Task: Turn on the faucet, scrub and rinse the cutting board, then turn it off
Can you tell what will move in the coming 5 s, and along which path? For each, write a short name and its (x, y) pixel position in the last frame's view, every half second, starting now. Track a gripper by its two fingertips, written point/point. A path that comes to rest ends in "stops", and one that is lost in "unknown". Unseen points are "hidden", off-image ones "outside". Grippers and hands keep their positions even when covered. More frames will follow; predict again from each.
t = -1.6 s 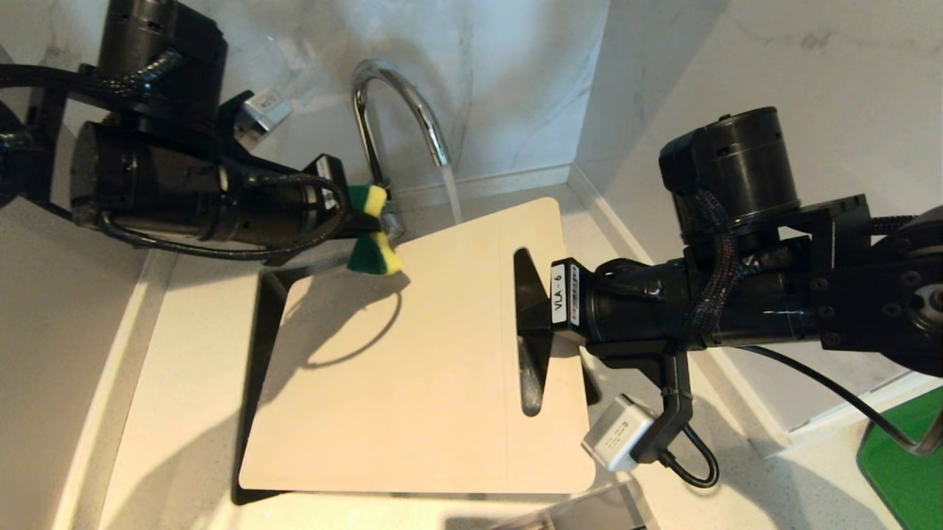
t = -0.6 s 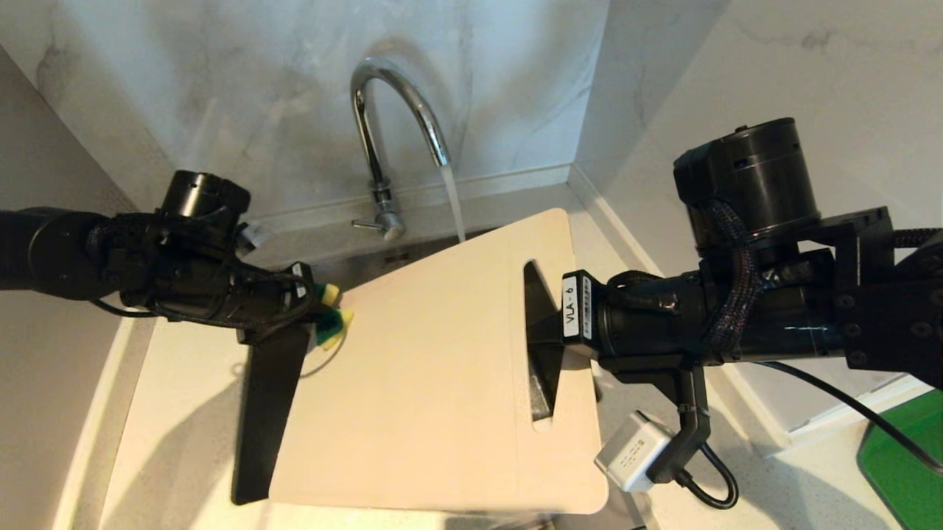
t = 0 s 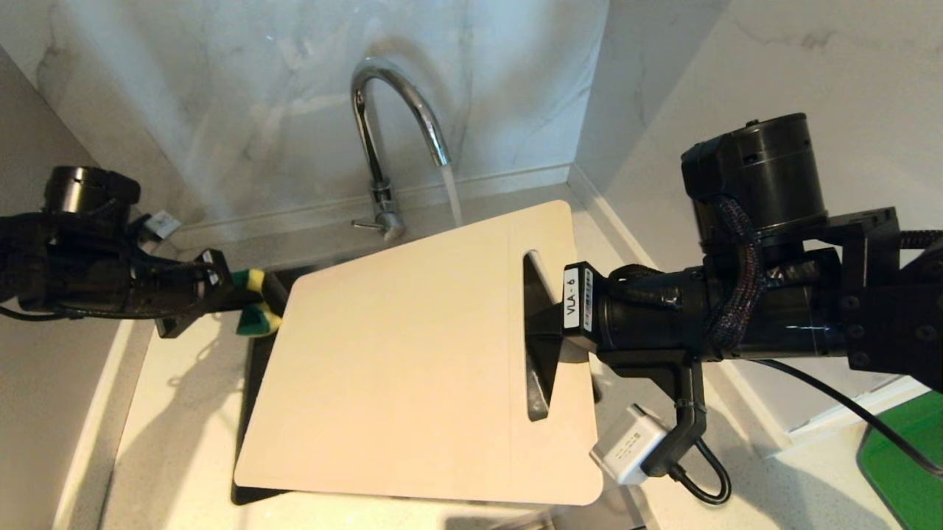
beige cutting board: (427, 370) (427, 368) (431, 366) (443, 366) (448, 364) (436, 365) (428, 366) (433, 366) (445, 364) (457, 362) (449, 361)
yellow and green sponge: (256, 302) (328, 298) (379, 306) (375, 348) (344, 383) (279, 386) (280, 327) (310, 325) (337, 380) (365, 434) (307, 434)
robot's left gripper: (255, 305)/(256, 304) (274, 245)/(275, 244) (419, 326)/(421, 325) (406, 369)/(408, 368) (340, 387)/(342, 386) (275, 397)/(276, 396) (266, 315)/(267, 313) (363, 336)/(365, 335) (404, 416)/(406, 416) (363, 439)/(365, 439) (293, 450)/(294, 450)

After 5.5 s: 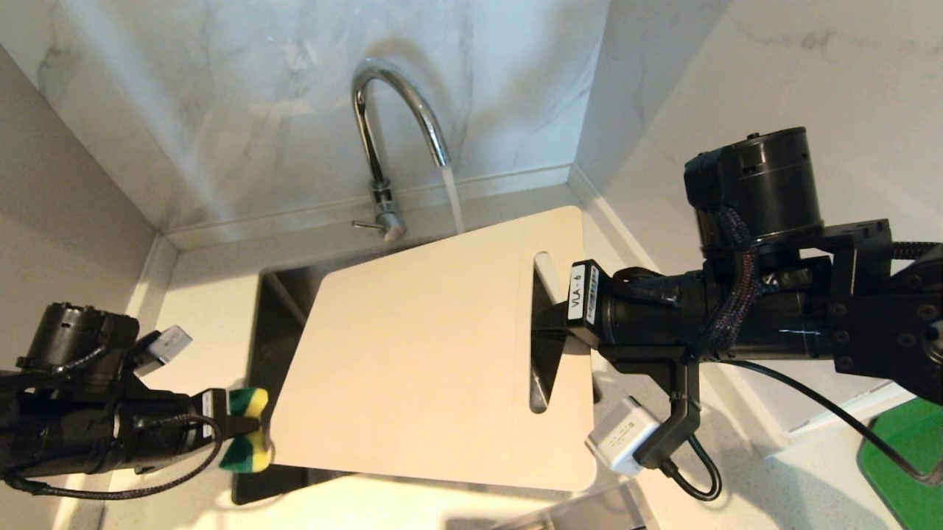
beige cutting board: (441, 361) (437, 361) (444, 362) (455, 364) (467, 366) (464, 366) (455, 365) (446, 364) (439, 372) (445, 379) (444, 381)
yellow and green sponge: (248, 430) (271, 346) (304, 340) (342, 372) (380, 405) (350, 377) (295, 327) (250, 280) (359, 283) (353, 314) (291, 330)
robot's left gripper: (250, 430)/(251, 429) (255, 335)/(256, 334) (386, 316)/(388, 315) (466, 348)/(468, 348) (412, 408)/(414, 407) (317, 420)/(319, 419) (259, 395)/(261, 394) (249, 273)/(250, 272) (374, 264)/(375, 263) (359, 318)/(360, 317) (282, 348)/(283, 347)
robot's right gripper: (528, 328)/(523, 325) (530, 329)/(525, 325) (529, 330)/(524, 326) (543, 337)/(538, 333) (546, 337)/(541, 334) (545, 336)/(540, 333) (544, 332)/(539, 329) (540, 336)/(536, 332) (535, 345)/(530, 341) stops

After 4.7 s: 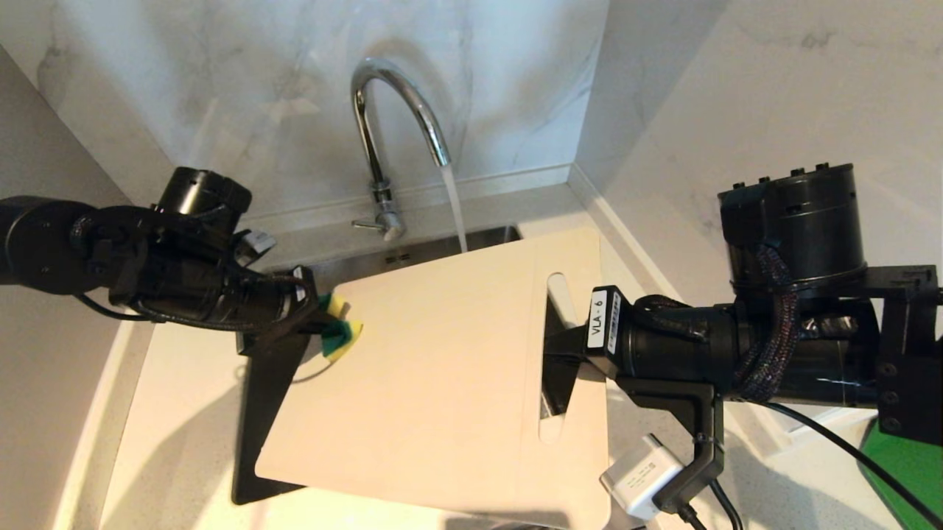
beige cutting board: (448, 381) (442, 380) (440, 379) (441, 377) (439, 377) (446, 381) (490, 377) (551, 369) (611, 361) (634, 361) (638, 381)
yellow and green sponge: (337, 327) (268, 332) (201, 324) (138, 306) (127, 336) (128, 350) (131, 353) (136, 356) (140, 358) (145, 361) (148, 367)
robot's left gripper: (330, 331)/(332, 330) (263, 351)/(264, 350) (188, 302)/(190, 301) (141, 310)/(143, 310) (133, 344)/(135, 343) (135, 355)/(137, 354) (137, 355)/(139, 355) (142, 357)/(144, 357) (148, 362)/(150, 362) (153, 364)/(155, 363) (155, 369)/(157, 368)
robot's right gripper: (539, 350)/(534, 346) (539, 348)/(534, 344) (541, 345)/(536, 341) (544, 347)/(540, 343) (545, 347)/(541, 342) (553, 348)/(549, 344) (585, 363)/(580, 359) (651, 367)/(648, 361) (702, 369)/(700, 361) (710, 381)/(708, 372) (699, 414)/(697, 405)

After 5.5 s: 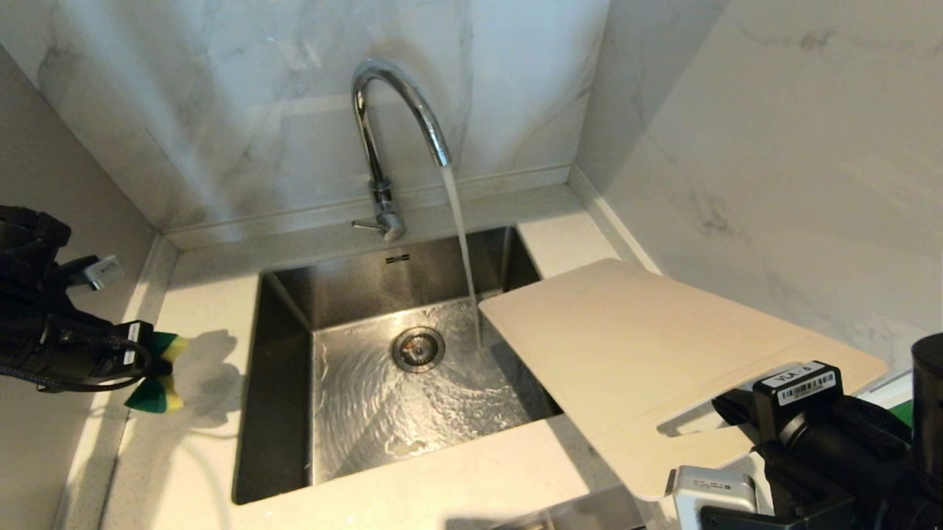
beige cutting board: (666, 368) (650, 385) (634, 402) (620, 418) (611, 426) (601, 426) (595, 425) (591, 425) (587, 423) stops
yellow and green sponge: (156, 372) (158, 374) (159, 376) (162, 377) (170, 377) (174, 374) (178, 370) (183, 368) (187, 366) stops
robot's left gripper: (162, 375)/(163, 374) (163, 376)/(165, 375) (164, 376)/(165, 376) (168, 380)/(170, 380) (174, 381)/(176, 380) (179, 374)/(181, 373) (183, 371)/(185, 370) (186, 369)/(187, 368) (189, 369)/(191, 368) (197, 366)/(199, 365) (198, 365)/(199, 365)
robot's right gripper: (720, 402)/(718, 393) (721, 432)/(719, 423) (710, 459)/(707, 450) (674, 508)/(672, 496) outside outside outside outside outside outside outside

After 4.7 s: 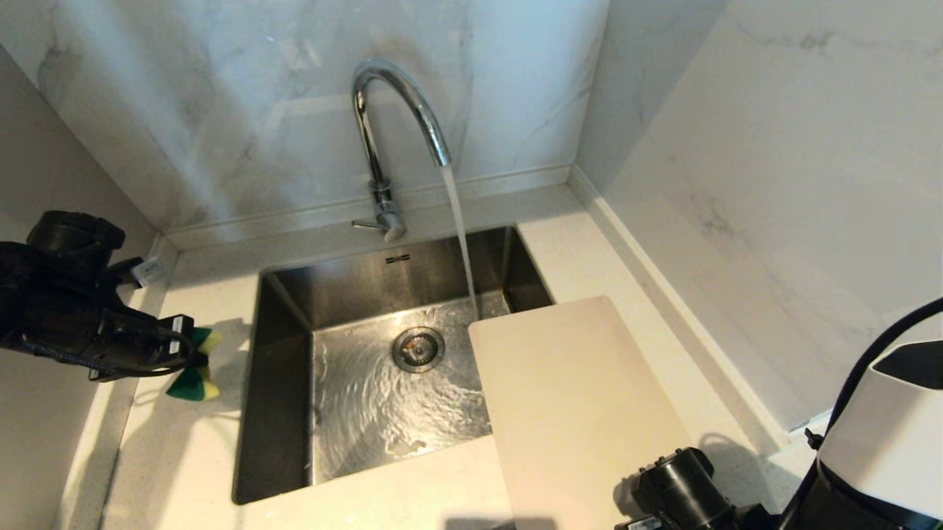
robot's right gripper: outside outside outside outside outside outside/(614, 518) outside/(631, 487) (625, 493)/(625, 454) (626, 369)/(626, 368) (660, 286)/(661, 285) (740, 235)/(741, 235)

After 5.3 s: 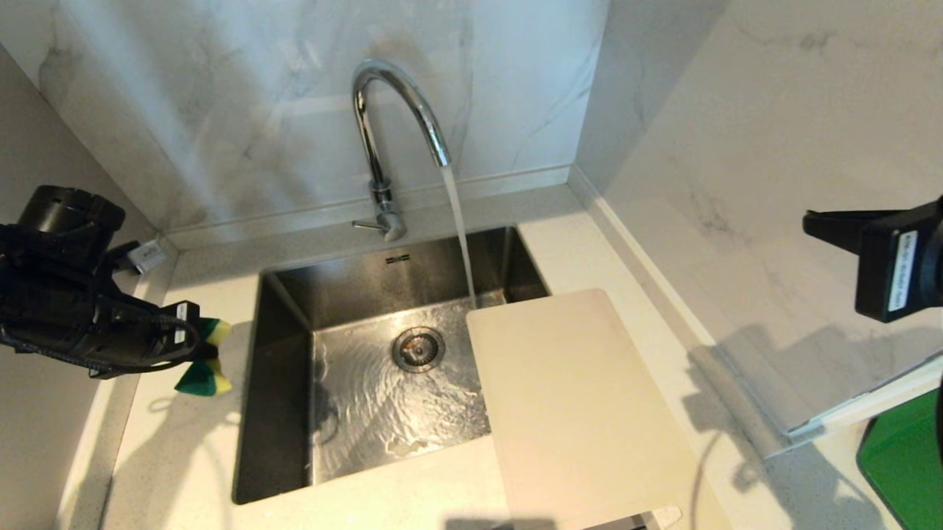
yellow and green sponge: (203, 358) (199, 359) (198, 363) (198, 367) (200, 367) (203, 368) (202, 372) (186, 397) (172, 445) (179, 459) (171, 459)
robot's left gripper: (207, 359)/(209, 358) (203, 361)/(205, 360) (202, 367)/(203, 367) (201, 367)/(203, 367) (201, 367)/(203, 366) (208, 369)/(210, 368) (211, 370)/(213, 370) (189, 395)/(191, 394) (174, 448)/(176, 448) (182, 462)/(184, 461) (158, 463)/(195, 453)
robot's right gripper: (810, 232)/(812, 231) (907, 278)/(909, 278) outside outside outside outside outside stops

